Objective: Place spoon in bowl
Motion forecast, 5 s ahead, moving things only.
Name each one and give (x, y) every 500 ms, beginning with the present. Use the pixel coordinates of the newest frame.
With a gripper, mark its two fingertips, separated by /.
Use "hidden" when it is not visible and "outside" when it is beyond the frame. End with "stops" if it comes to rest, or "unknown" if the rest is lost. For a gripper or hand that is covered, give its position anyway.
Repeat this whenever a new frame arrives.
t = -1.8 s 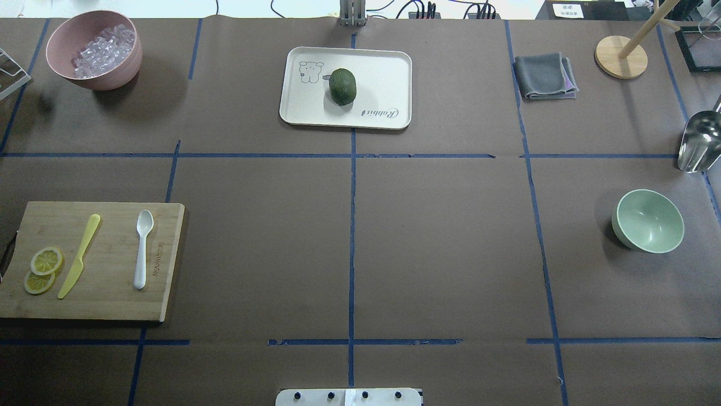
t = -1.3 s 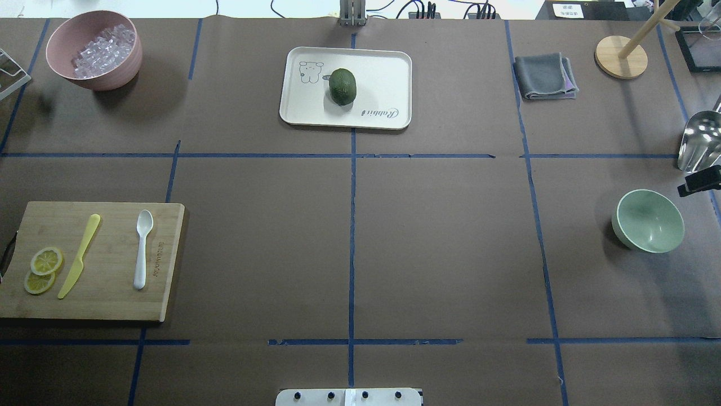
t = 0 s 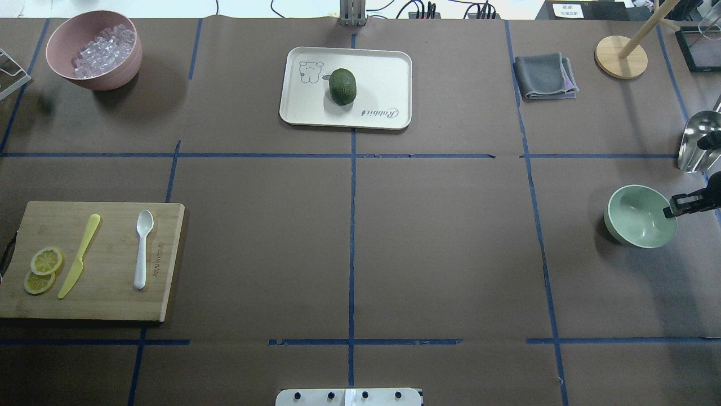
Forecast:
green bowl: (640, 217) (603, 196) (509, 178) (437, 182) (372, 199) (354, 204) (348, 206) stops
robot's right gripper: (664, 212)/(666, 212) (637, 194)/(639, 194) (540, 177)/(542, 178) (441, 196)/(443, 197) (393, 212)/(395, 213) (375, 213)/(377, 213) (368, 215)/(382, 220) (375, 185)/(416, 198) (471, 142)/(518, 148) (608, 133)/(654, 127) outside

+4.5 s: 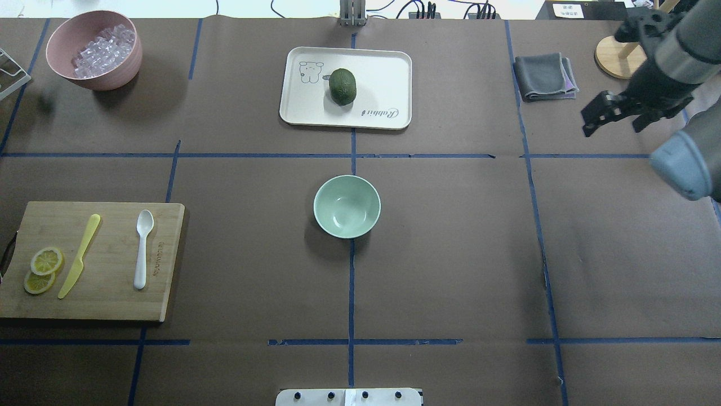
white plastic spoon: (143, 247) (143, 247) (143, 247) (143, 247) (143, 247) (143, 247) (143, 247) (142, 247) (140, 247) (156, 241) (199, 232)
robot's left gripper: outside outside outside/(16, 167) (61, 192)/(103, 193) (103, 229)/(146, 228) (107, 243)/(150, 244) (118, 246)/(150, 248) (127, 247)/(150, 248) (135, 248)/(145, 248) (142, 245)/(150, 245) (205, 235)/(212, 236)
robot's right gripper: (605, 133)/(651, 127) outside outside stops

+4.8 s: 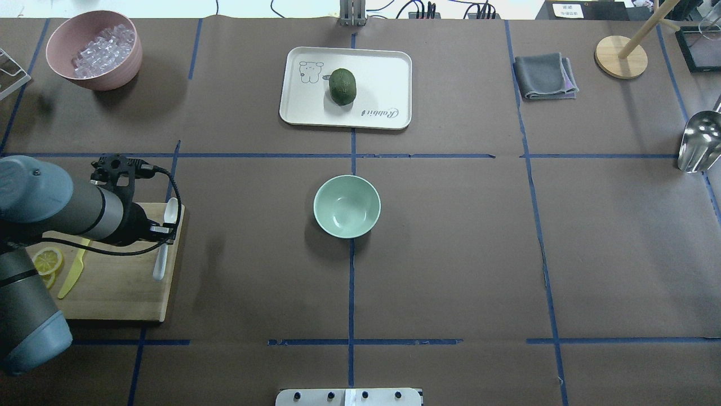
white plastic spoon: (167, 237) (238, 225) (309, 214) (343, 220) stops
robot's left gripper: (166, 238)/(173, 239) (251, 230)/(258, 232) (327, 209)/(334, 212) (336, 203)/(353, 209) (309, 194)/(349, 208) (223, 175)/(265, 186) (71, 132)/(112, 145) outside outside outside outside

